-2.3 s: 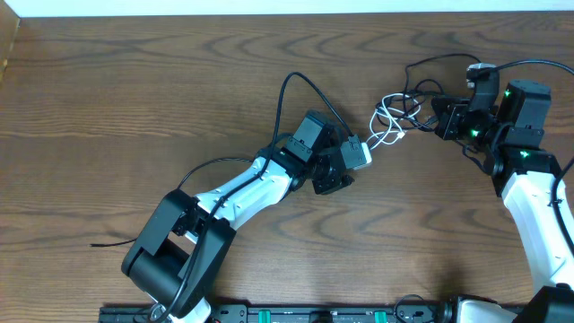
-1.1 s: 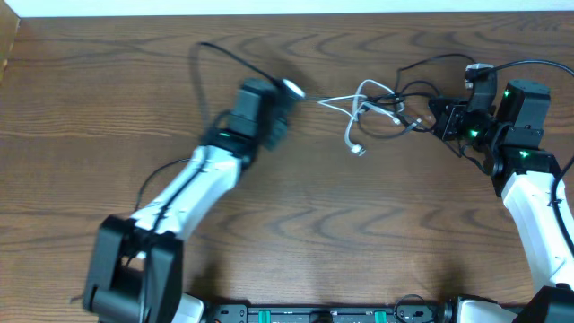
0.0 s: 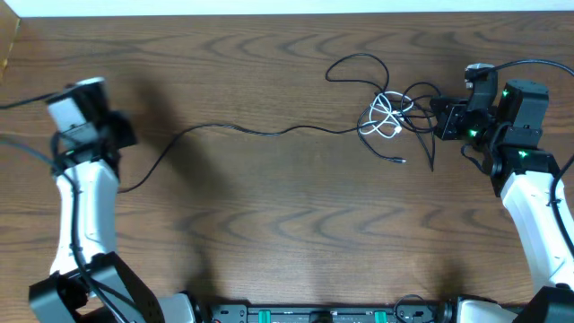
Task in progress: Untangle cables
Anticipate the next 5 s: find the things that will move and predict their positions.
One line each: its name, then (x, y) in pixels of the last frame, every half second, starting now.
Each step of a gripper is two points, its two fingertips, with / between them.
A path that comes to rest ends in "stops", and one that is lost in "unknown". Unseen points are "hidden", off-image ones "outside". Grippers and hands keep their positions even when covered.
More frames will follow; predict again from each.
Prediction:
long black cable: (246, 136) (246, 136) (246, 136) (246, 136) (246, 136) (245, 137) (242, 139) (193, 144) (133, 151) (95, 163) hidden
robot's left gripper: (114, 121)/(116, 121) (228, 108)/(249, 120) (290, 125)/(311, 159) (317, 114)/(330, 154) (334, 117)/(343, 157) (338, 130)/(342, 147) (338, 135)/(339, 137) (231, 82)/(232, 83) (154, 91)/(156, 91) (105, 78)/(106, 78) (10, 23)/(12, 23)

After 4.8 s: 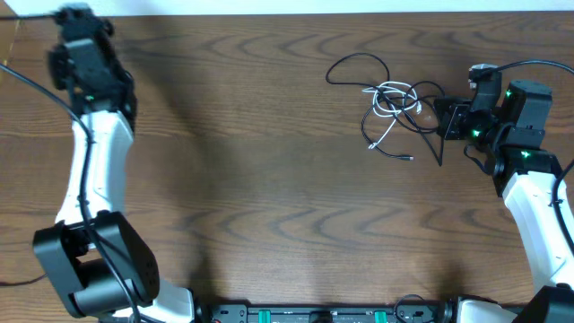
long black cable: (76, 170) hidden (62, 176) (62, 176) (68, 177) (71, 176) (69, 176) (65, 178) stops
robot's left gripper: (55, 48)/(56, 48) outside outside outside (38, 165)/(43, 163) (18, 170)/(57, 149) outside/(12, 97) outside/(42, 73) (111, 87)/(153, 88) (134, 112)/(168, 112) (116, 116)/(151, 113)

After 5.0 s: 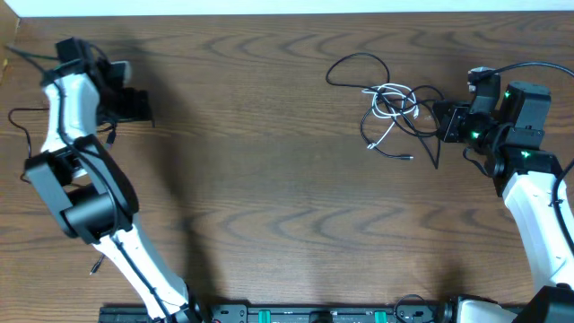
long black cable: (65, 178) (65, 178) (65, 178) (55, 181) (41, 185) (20, 193) stops
looped black cable: (395, 108) (395, 108) (395, 108) (395, 108) (395, 108) (395, 108) (393, 107) (386, 102) (385, 100) stops
white cable: (392, 104) (392, 104) (392, 104) (392, 104) (392, 104) (392, 104) (390, 103) (380, 100) (378, 97) (376, 94) (372, 95)
robot's left gripper: (116, 116)/(151, 113) (113, 125)/(147, 120) (118, 121)/(151, 118) (119, 122)/(152, 120) (59, 157)/(91, 140) (78, 137)/(111, 123) (84, 78)/(128, 71) (194, 69)/(233, 75) (275, 74)/(310, 93) (302, 79)/(335, 103) (319, 73)/(334, 115)
robot's right gripper: (436, 105)/(436, 105) (437, 104)/(437, 104) (437, 104)/(437, 104) (437, 104)/(437, 104) (437, 104)/(437, 104) (437, 104)/(437, 104) (436, 104)/(436, 104) (422, 98)/(422, 98) (415, 100)/(415, 100) (416, 94)/(416, 94) (415, 74)/(415, 74)

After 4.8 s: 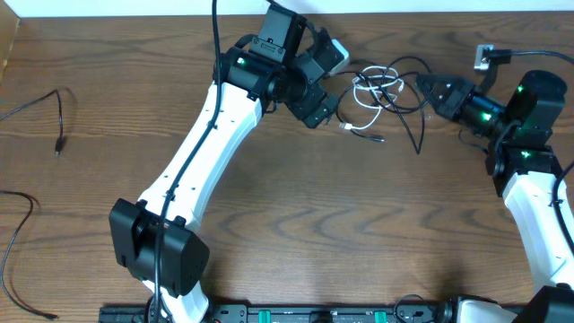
looped black cable: (384, 96) (382, 100) (382, 99) (383, 98) (374, 103) (378, 104) (402, 100) (402, 100) (401, 101) (399, 102) (397, 105)
white cable: (375, 92) (367, 98) (368, 97) (369, 98) (360, 104) (353, 109) (390, 97) (390, 96) (389, 97) (387, 98) (385, 100)
robot's left gripper: (309, 75)/(334, 109) (336, 70)/(343, 116) (357, 87)/(359, 125) (361, 99)/(361, 103) (360, 98)/(360, 100) (326, 79)/(326, 80) (231, 51)/(232, 52) (287, 62)/(303, 90) (338, 96)/(345, 119) (364, 91)/(370, 122) (385, 84)/(389, 115)
robot's right gripper: (417, 78)/(417, 78) (411, 78)/(411, 78) (413, 75)/(413, 75) (411, 78)/(411, 78) (403, 83)/(403, 83) (413, 82)/(413, 82) (440, 82)/(440, 82) (440, 82)/(440, 82) (440, 81)/(440, 81) (438, 82)/(438, 82) (435, 84)/(435, 84)

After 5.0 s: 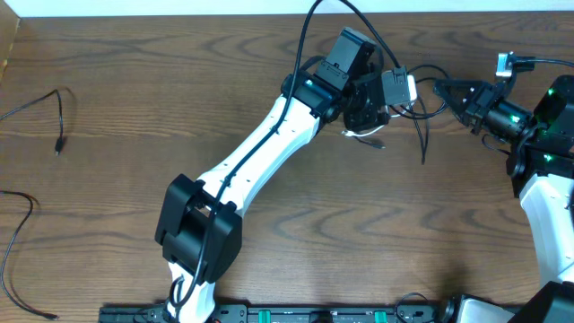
looped black cable: (397, 105) (399, 105) (392, 104) (384, 102) (346, 105) (210, 118) (190, 107) (190, 118) (187, 114) (184, 109) (184, 109)
white cable: (385, 100) (388, 102) (369, 91) (349, 80) (307, 78) (200, 93) (193, 73) (185, 122) (180, 126) (174, 129) (174, 129)
robot's left gripper: (385, 84)/(389, 115) (388, 98)/(388, 99) (364, 92)/(365, 94) (314, 55)/(315, 56) (188, 15)/(190, 16) (142, 13)/(145, 14) (201, 1)/(203, 2) (273, 2)/(274, 3) (267, 45)/(287, 55) (303, 77)/(321, 103) (310, 83)/(322, 111)
robot's right gripper: (435, 84)/(435, 84) (435, 85)/(435, 85) (435, 85)/(435, 85) (435, 86)/(435, 86) (436, 86)/(436, 87) (437, 84)/(438, 87) (410, 94)/(425, 89) (368, 121)/(383, 96) (368, 119)/(386, 96) stops

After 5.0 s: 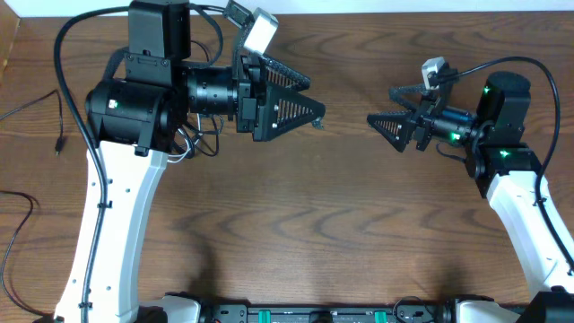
looped black cable: (184, 109) (184, 109) (184, 109) (184, 109) (184, 109) (184, 109) (184, 109) (185, 108) (187, 109) (213, 126) (251, 151)
white cable: (174, 129) (174, 129) (174, 129) (174, 129) (174, 129) (174, 129) (174, 128) (178, 126) (176, 122) (194, 119) (224, 119)
robot's left gripper: (310, 83)/(322, 111) (275, 66)/(310, 87) (181, 80)/(230, 87) (126, 117)/(174, 105) (141, 147)/(183, 133) (139, 150)/(178, 134) (151, 151)/(183, 142) (171, 149)/(184, 145) (180, 144)/(181, 143) (197, 86)/(199, 86) (250, 59)/(251, 60)

